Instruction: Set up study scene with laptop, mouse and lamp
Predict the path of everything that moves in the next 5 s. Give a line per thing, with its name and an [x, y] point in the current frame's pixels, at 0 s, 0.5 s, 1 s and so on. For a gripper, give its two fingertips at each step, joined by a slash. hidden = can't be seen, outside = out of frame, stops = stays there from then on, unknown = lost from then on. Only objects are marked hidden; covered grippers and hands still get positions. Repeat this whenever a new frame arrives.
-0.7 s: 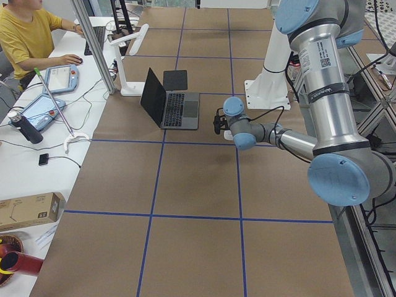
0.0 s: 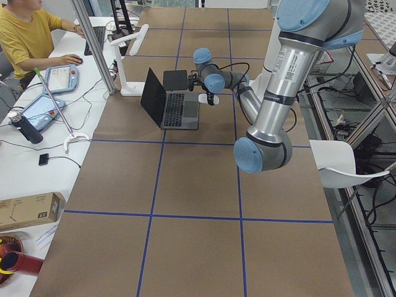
white computer mouse: [209, 99] [197, 91] [186, 84] [177, 79] [175, 81] [173, 82] stops
robot's left gripper: [213, 106]/[213, 98] [197, 90]/[197, 83] [185, 85]/[185, 78] [178, 84]/[178, 78] [176, 85]/[176, 76] [178, 83]/[178, 74] [184, 92]/[186, 81] [188, 113]/[193, 102] [183, 149]/[192, 136] [195, 193]/[205, 176] [209, 229]/[216, 207]

